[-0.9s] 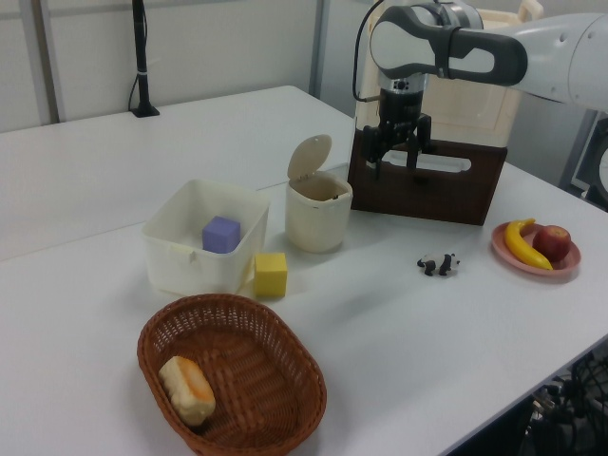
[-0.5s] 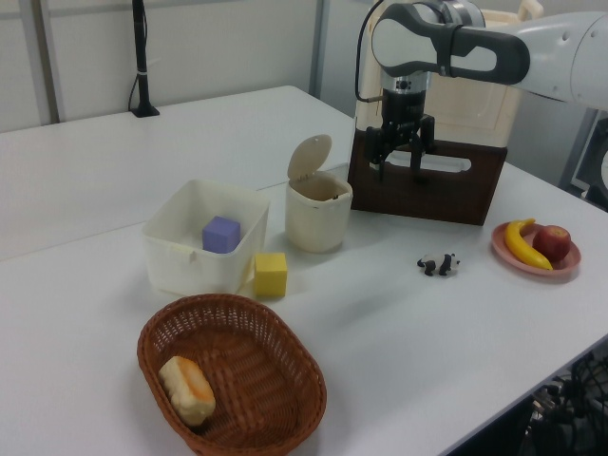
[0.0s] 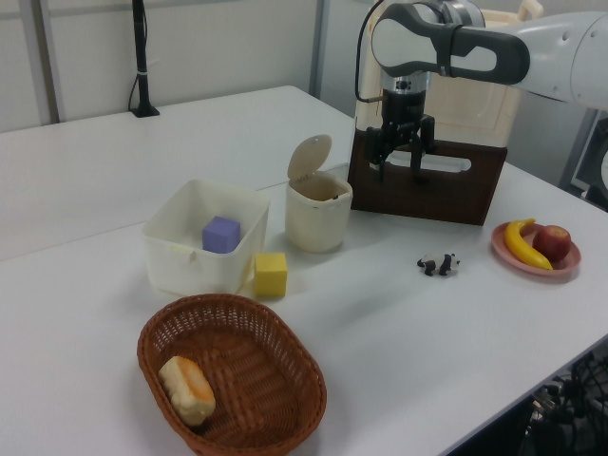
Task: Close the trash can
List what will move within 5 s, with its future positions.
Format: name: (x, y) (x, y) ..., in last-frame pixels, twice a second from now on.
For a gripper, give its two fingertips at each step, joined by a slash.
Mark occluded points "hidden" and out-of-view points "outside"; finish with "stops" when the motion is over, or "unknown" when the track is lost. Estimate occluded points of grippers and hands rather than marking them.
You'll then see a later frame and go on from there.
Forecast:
small white lidded trash can: (317, 199) (317, 199) (317, 199) (317, 199) (317, 199) (317, 199) (317, 199) (317, 199) (318, 205) (319, 211) (320, 213)
gripper: (414, 170)/(380, 180) (414, 170)/(380, 180) (419, 172)/(385, 181) (423, 171)/(388, 180) (417, 164)/(382, 173) (367, 135)/(358, 136) (330, 119)/(329, 119) (305, 131)/(305, 131) (320, 151)/(319, 151) (324, 188)/(324, 188) (325, 187)/(324, 187)

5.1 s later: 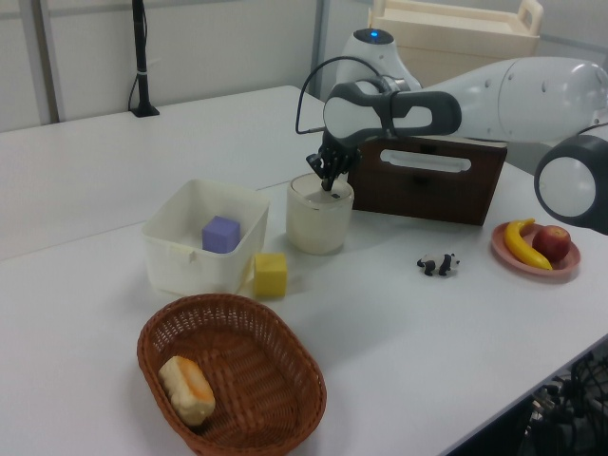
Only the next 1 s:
gripper: (326, 187)/(325, 188) (363, 180)/(340, 184) (397, 169)/(359, 176)

